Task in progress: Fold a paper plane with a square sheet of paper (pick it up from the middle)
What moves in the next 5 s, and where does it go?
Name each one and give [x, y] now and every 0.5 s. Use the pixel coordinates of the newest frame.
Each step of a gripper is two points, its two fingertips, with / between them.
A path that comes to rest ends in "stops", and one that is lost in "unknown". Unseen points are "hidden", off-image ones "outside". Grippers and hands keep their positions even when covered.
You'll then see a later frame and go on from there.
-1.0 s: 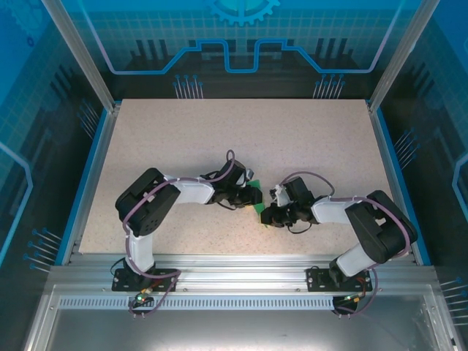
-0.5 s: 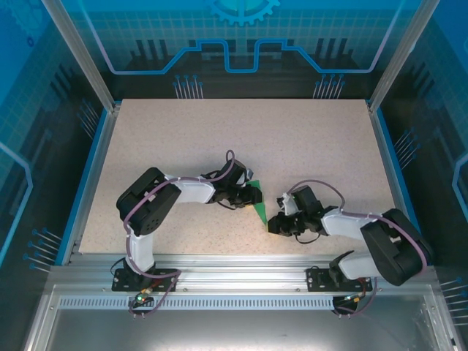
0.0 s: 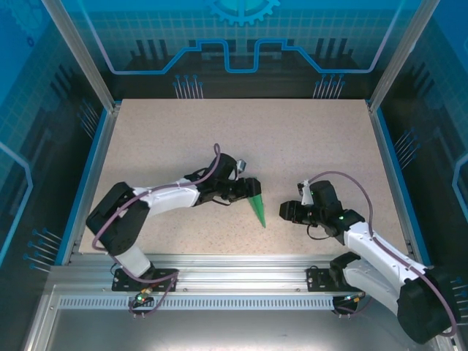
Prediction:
green paper plane: [254, 197] [253, 196] [252, 195] [251, 196] [251, 197] [251, 198] [250, 199] [250, 197] [248, 193] [246, 186] [245, 184]
robot's left gripper: [248, 195]/[260, 191] [241, 204]/[254, 200] [243, 203]/[246, 202] [236, 206]/[245, 204] [240, 200]/[249, 197] [238, 205]/[240, 205] [238, 205]/[240, 204] [238, 205]/[240, 205] [230, 204]/[237, 202] [208, 204]/[218, 200] [203, 205]/[213, 201]
robot's right gripper: [280, 210]/[286, 211] [275, 213]/[284, 215] [268, 209]/[277, 211] [257, 204]/[268, 205] [259, 203]/[271, 205] [254, 205]/[266, 207] [250, 206]/[259, 206] [250, 209]/[256, 208] [252, 203]/[253, 202] [248, 188]/[250, 187] [246, 191]/[251, 190]

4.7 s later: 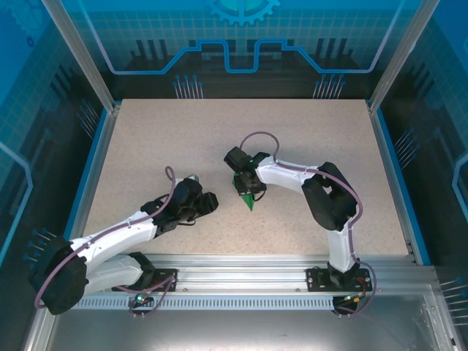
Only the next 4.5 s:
robot's left gripper: [204, 205]/[214, 201] [203, 205]/[213, 201] [202, 206]/[213, 202] [195, 206]/[207, 201] [171, 200]/[195, 192] [153, 196]/[179, 188] [148, 193]/[175, 185] [133, 181]/[159, 171] [143, 173]/[169, 168] [149, 167]/[173, 164]
robot's right gripper: [247, 190]/[250, 189] [246, 193]/[251, 192] [245, 191]/[252, 190] [256, 161]/[279, 159] [317, 173]/[345, 176] [311, 173]/[336, 173] [302, 167]/[326, 164] [307, 162]/[333, 161] stops

